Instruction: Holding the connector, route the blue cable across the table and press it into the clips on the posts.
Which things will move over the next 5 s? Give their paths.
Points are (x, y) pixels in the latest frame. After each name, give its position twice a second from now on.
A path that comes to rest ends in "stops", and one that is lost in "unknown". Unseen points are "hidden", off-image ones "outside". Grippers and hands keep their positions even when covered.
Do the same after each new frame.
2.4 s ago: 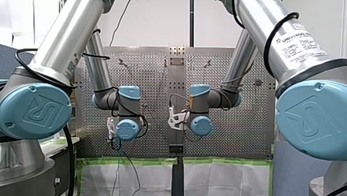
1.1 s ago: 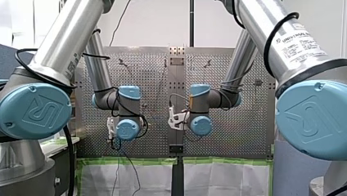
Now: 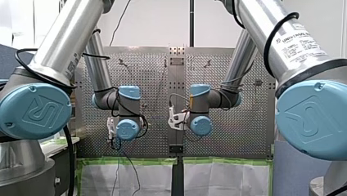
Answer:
blue cable with connector: (130, 157) (130, 157) (130, 157) (130, 157) (130, 157) (130, 158) (129, 158) (129, 158) (126, 151) (123, 143) (120, 136)
robot's left gripper: (141, 118) (141, 118) (141, 118) (141, 118) (142, 118) (142, 118) (134, 122) (136, 122) (132, 114) (124, 100) (121, 87)
robot's right gripper: (185, 117) (185, 117) (185, 117) (185, 117) (186, 122) (187, 129) (187, 129) (186, 129) (177, 110) (166, 85) (161, 77)

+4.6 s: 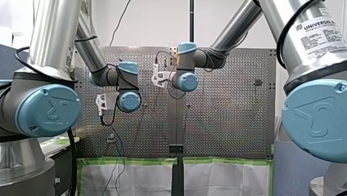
blue cable with connector: (122, 142) (119, 135) (116, 127) (111, 122) (106, 119) (104, 118) (104, 117) (104, 117) (104, 118) (105, 120) (107, 120)
robot's left gripper: (124, 97) (121, 84) (120, 70) (115, 63) (113, 59) (108, 60) (108, 60) (107, 61) (108, 65) (109, 68) (108, 70)
robot's right gripper: (164, 80) (161, 78) (159, 76) (153, 75) (148, 71) (146, 72) (144, 70) (145, 60) (147, 54) (149, 63) (149, 61)

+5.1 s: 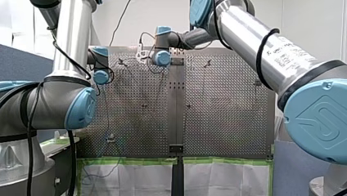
robot's left gripper: (108, 70) (110, 66) (108, 68) (102, 71) (103, 70) (109, 68) (112, 67) (117, 59) (127, 57) (132, 58) (134, 63)
robot's right gripper: (149, 59) (152, 54) (155, 53) (151, 55) (152, 63) (153, 66) stops

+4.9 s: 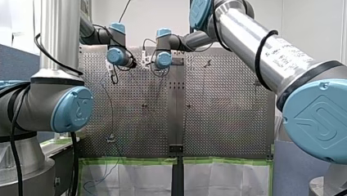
robot's left gripper: (134, 61) (134, 63) (132, 66) (131, 75) (129, 90) (129, 97) (130, 105) (132, 106) (132, 106) (132, 104) (133, 98)
robot's right gripper: (156, 66) (156, 66) (155, 67) (156, 77) (157, 84) (155, 96) (158, 103) (160, 104) (164, 106) (168, 104) (170, 102)

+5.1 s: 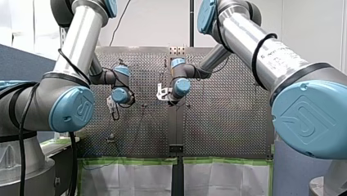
blue cable with connector: (112, 120) (112, 119) (111, 116) (110, 114) (110, 111) (110, 111) (110, 110) (111, 110) (111, 110) (111, 109) (113, 105)
robot's left gripper: (133, 99) (131, 103) (131, 105) (140, 94) (152, 94) (155, 98) (154, 100) (157, 104) (157, 105) (156, 100) (155, 91)
robot's right gripper: (170, 102) (171, 102) (171, 103) (173, 103) (176, 99) (176, 99) (175, 99) (175, 99) (175, 99) (176, 98) (177, 82)

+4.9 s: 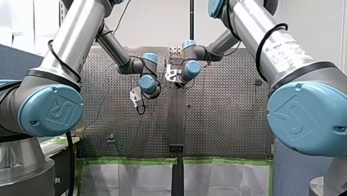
blue cable with connector: (113, 106) (115, 102) (119, 98) (122, 96) (122, 97) (123, 97) (123, 95) stops
robot's left gripper: (155, 93) (154, 81) (153, 65) (153, 54) (157, 70) (158, 69) (155, 70) (159, 64) (158, 60) (156, 62) (157, 65)
robot's right gripper: (177, 85) (179, 70) (180, 54) (183, 46) (183, 56) (182, 53) (179, 43) (178, 43) (178, 47) (180, 57) (184, 62)

